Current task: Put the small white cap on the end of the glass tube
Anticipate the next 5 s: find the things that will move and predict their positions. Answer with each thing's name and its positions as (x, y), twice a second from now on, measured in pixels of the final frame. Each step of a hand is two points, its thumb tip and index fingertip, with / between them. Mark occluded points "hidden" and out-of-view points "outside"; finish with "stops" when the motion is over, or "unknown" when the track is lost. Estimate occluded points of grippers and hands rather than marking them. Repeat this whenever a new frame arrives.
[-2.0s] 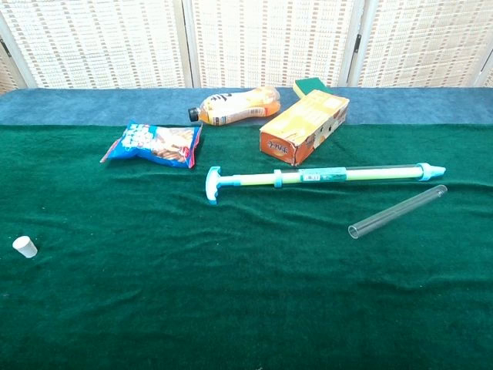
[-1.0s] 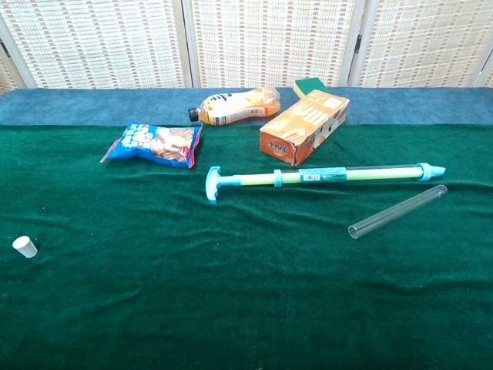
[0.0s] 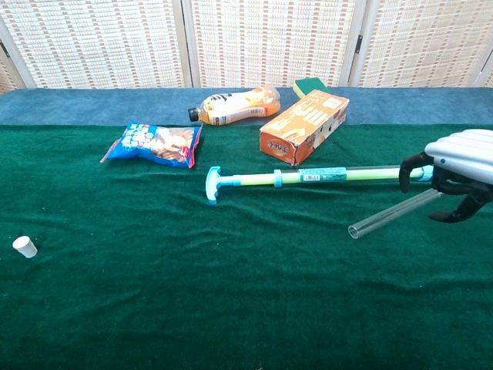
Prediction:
clear glass tube: (398, 211) (398, 211) (395, 209) (395, 209) (398, 195) (441, 136) (474, 121) (479, 132) (481, 135) (484, 138) (485, 139)
left robot hand: outside outside outside outside outside outside (0, 230)/(22, 198) (9, 245)/(29, 219) (21, 249)/(36, 230) (18, 251)/(35, 232) (17, 251)/(34, 234)
right robot hand: (430, 216)/(404, 191) (418, 217)/(396, 196) (403, 213)/(390, 203) (401, 214)/(388, 205) (403, 201)/(391, 190) (447, 142)/(432, 131) (487, 129)/(472, 117) (490, 138)/(474, 126) (491, 143)/(476, 129) (491, 146)/(478, 133) (491, 146)/(478, 133)

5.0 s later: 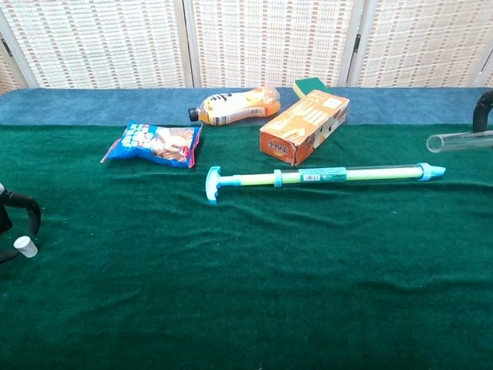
clear glass tube: (485, 139) (483, 140) (484, 141) (461, 142) (377, 150) (285, 151) (213, 150) (179, 150) (172, 152) (169, 151) (168, 153)
small white cap: (25, 247) (26, 247) (27, 244) (27, 217) (18, 122) (22, 65) (54, 55) (92, 65) (114, 79) (122, 88) (125, 94)
left robot hand: (17, 251)/(34, 234) (20, 249)/(34, 235) (21, 247)/(32, 234) (20, 221)/(30, 207) (7, 125)/(16, 109) (8, 69)/(18, 50) (39, 58)/(50, 36) (78, 68)/(89, 46) (100, 83)/(112, 60) (109, 92)/(121, 70) (114, 98)/(126, 76)
right robot hand: (491, 146)/(478, 133) (491, 148)/(478, 134) (491, 149)/(477, 136) (471, 150)/(457, 138) (389, 161)/(376, 148) (299, 167)/(288, 154) (226, 168)/(219, 157) (190, 169)/(187, 159) (183, 170)/(179, 159) (181, 169)/(176, 159) (177, 169)/(173, 159)

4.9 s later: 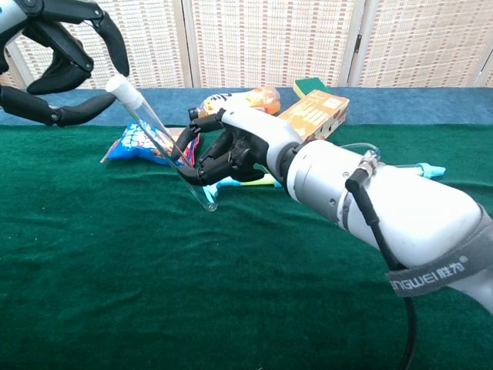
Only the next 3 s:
clear glass tube: (169, 152) (166, 156) (169, 157) (240, 177) (285, 203) (299, 218) (301, 220)
small white cap: (125, 92) (127, 99) (123, 105) (185, 162) (229, 213) (245, 236) (247, 238)
left robot hand: (113, 96)/(125, 75) (117, 103)/(130, 83) (109, 109)/(146, 57) (68, 133)/(100, 44) (45, 150)/(75, 50) (36, 156)/(65, 58) (13, 155)/(32, 58)
right robot hand: (179, 169)/(174, 159) (173, 170)/(169, 160) (176, 172)/(171, 162) (248, 187)/(240, 176) (296, 212)/(286, 199) (309, 226)/(298, 213) (332, 190)/(313, 173)

